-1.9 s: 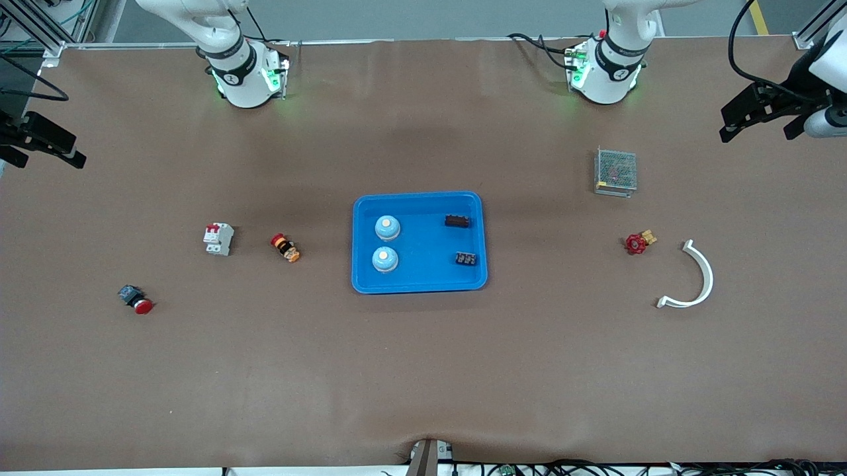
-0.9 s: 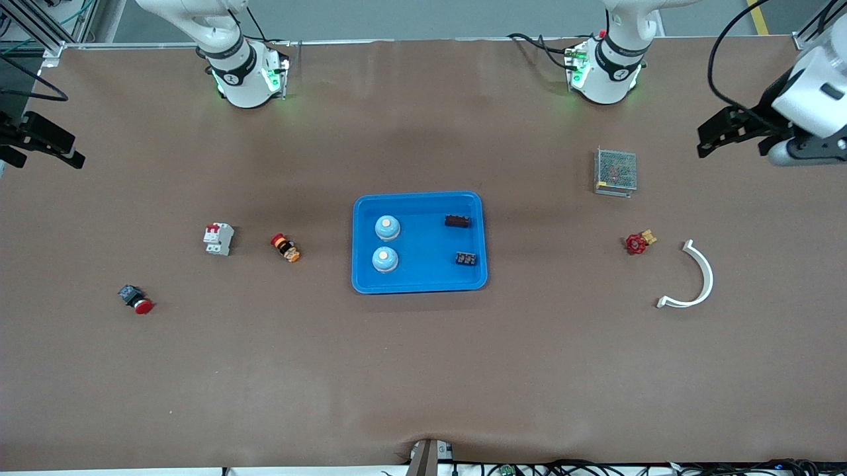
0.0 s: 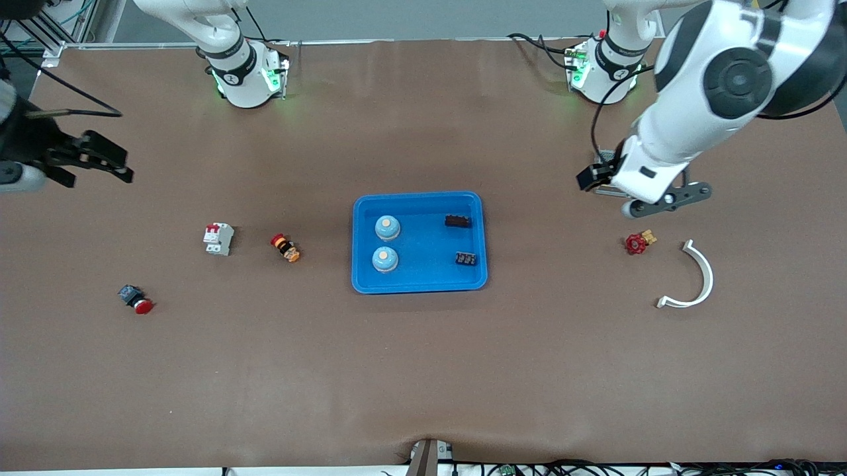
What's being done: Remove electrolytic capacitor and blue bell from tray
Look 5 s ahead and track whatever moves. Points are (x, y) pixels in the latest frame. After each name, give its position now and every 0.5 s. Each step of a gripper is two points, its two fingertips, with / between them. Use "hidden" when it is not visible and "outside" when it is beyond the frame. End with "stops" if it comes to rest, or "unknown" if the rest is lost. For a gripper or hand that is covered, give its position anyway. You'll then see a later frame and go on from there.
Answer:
robot's left gripper: (587, 187)/(631, 175) (526, 200)/(561, 180) (484, 219)/(505, 194) (467, 228)/(478, 205) (457, 231)/(461, 209) (455, 230)/(458, 212) (458, 232)/(460, 222) (484, 230)/(488, 220) (534, 218)/(541, 208) (589, 214)/(597, 205) (616, 223)/(624, 215)
robot's right gripper: (78, 183)/(131, 179) (196, 214)/(246, 213) (255, 242)/(301, 241) (297, 255)/(340, 254) (323, 263)/(363, 262) (347, 267)/(385, 265) (357, 265)/(393, 262) (365, 267)/(399, 263) (365, 264)/(399, 261) (366, 261)/(400, 257) (371, 258)/(404, 255)

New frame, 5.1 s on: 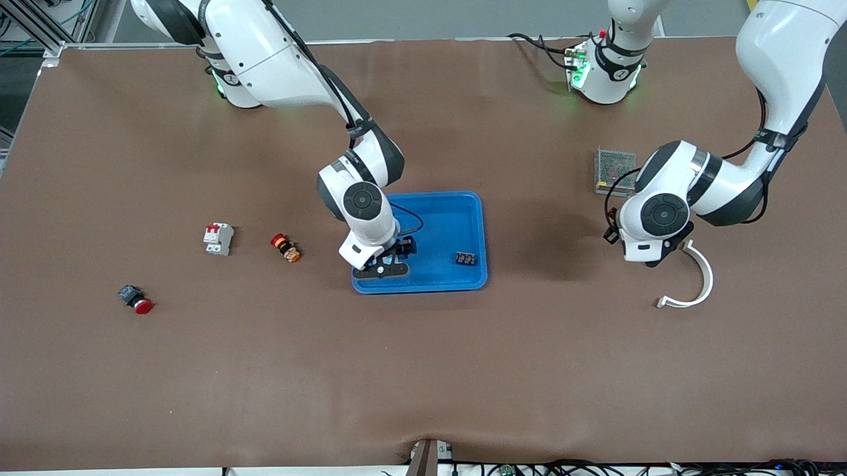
light blue bell: (384, 259) (384, 259) (383, 260) (309, 267) (204, 279) (144, 282) (152, 278) (159, 273) (167, 271) (172, 270) (175, 270)
robot's left gripper: (617, 224)/(625, 216) (612, 228)/(619, 220) (610, 232)/(620, 221) (601, 245)/(623, 220) (554, 253)/(572, 223) (502, 263)/(512, 231) (466, 268)/(472, 241) (460, 270)/(464, 248) (459, 266)/(462, 254) (460, 269)/(464, 257) (505, 275)/(511, 263)
robot's right gripper: (372, 258)/(405, 255) (375, 260)/(399, 258) (372, 259)/(397, 257) (291, 266)/(320, 258) (180, 285)/(209, 270) (120, 292)/(145, 273) (127, 284)/(149, 266) (145, 279)/(167, 262) (154, 277)/(175, 261) (163, 278)/(184, 262) (160, 280)/(188, 258)

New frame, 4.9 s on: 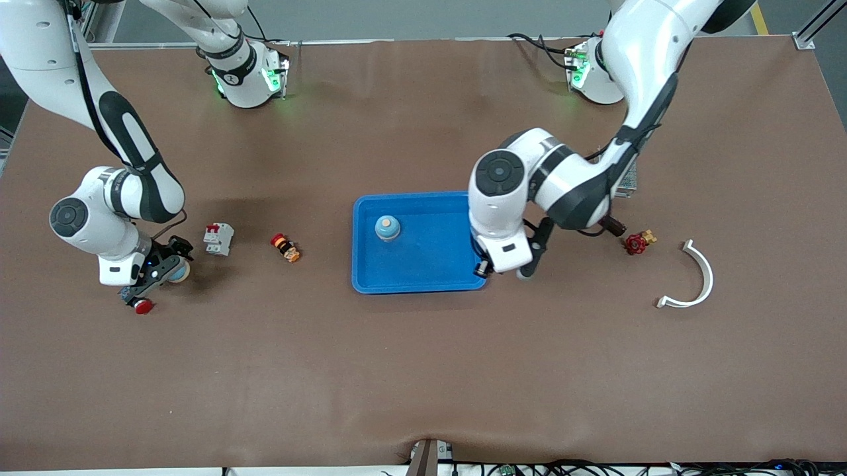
robot's left gripper: (490, 270)/(495, 258) (544, 284)/(551, 272) (616, 289)/(624, 278) (642, 274)/(651, 265) (652, 272)/(662, 264) (650, 277)/(660, 270) (646, 284)/(667, 268) (647, 301)/(676, 278) (657, 305)/(688, 280) (663, 305)/(697, 280) (645, 299)/(683, 277)
robot's right gripper: (160, 281)/(188, 259) (138, 267)/(170, 243) (170, 240)/(214, 226) (285, 220)/(329, 219) (354, 227)/(394, 228) (367, 232)/(403, 232) stops

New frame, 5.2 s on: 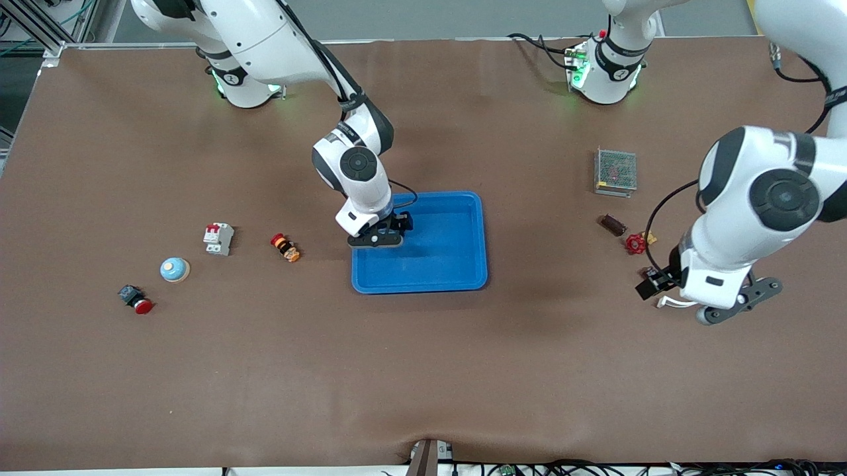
robot's left gripper: (647, 294)/(687, 273) (678, 276)/(719, 254) (710, 240)/(760, 224) (733, 196)/(785, 181) (732, 169)/(787, 156) (721, 149)/(779, 142) (719, 146)/(778, 144) (715, 148)/(772, 146) (716, 149)/(774, 147) (720, 152)/(777, 149) (726, 153)/(784, 150)
robot's right gripper: (370, 234)/(402, 233) (371, 234)/(401, 233) (376, 235)/(398, 235) (378, 236)/(401, 235) (347, 249)/(373, 245) (271, 282)/(297, 269) (207, 299)/(231, 282) (186, 298)/(209, 282) (208, 298)/(229, 283) (224, 294)/(244, 280) (236, 291)/(256, 277)

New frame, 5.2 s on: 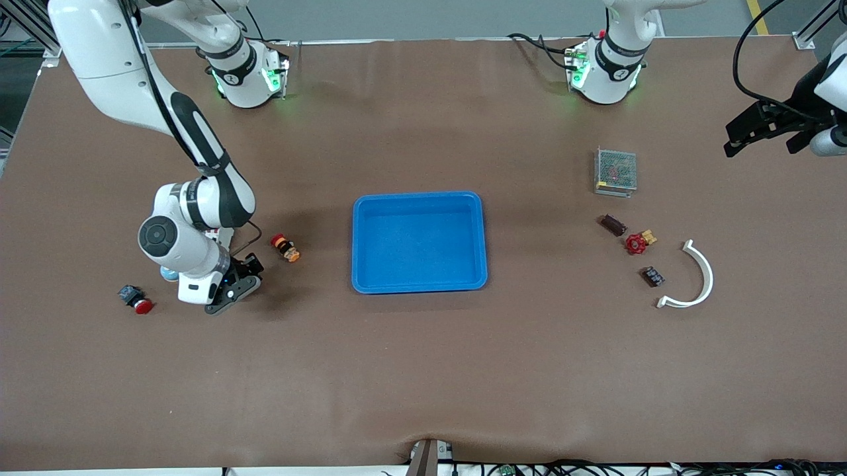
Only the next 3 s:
robot's right gripper: (238, 292)/(258, 278) (239, 293)/(260, 279) (234, 295)/(265, 276) (217, 270)/(254, 255) (183, 212)/(228, 201) (140, 156)/(192, 148) (64, 108)/(120, 103)

